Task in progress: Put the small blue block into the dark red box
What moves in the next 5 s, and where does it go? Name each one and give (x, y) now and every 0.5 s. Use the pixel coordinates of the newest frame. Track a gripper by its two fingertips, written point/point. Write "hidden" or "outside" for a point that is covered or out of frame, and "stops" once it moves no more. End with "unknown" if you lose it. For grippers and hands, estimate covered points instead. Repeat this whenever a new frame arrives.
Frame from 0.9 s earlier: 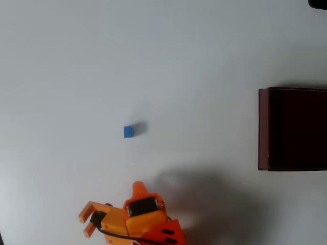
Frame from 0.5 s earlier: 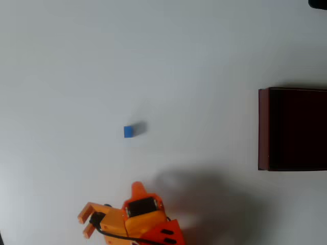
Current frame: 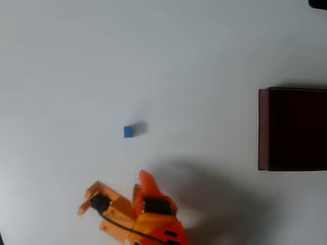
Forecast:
small blue block: (128, 132) (128, 132) (128, 132) hidden hidden hidden hidden hidden hidden hidden (312, 120)
gripper: (139, 187)/(142, 178) (126, 180)/(156, 173) (104, 152)/(134, 155) (109, 138)/(137, 138) (113, 133)/(141, 133) (121, 134)/(148, 136) (127, 135)/(130, 135) (208, 130)/(212, 128) (295, 137)/(299, 136) (285, 146)/(307, 135) (178, 161)/(178, 161)

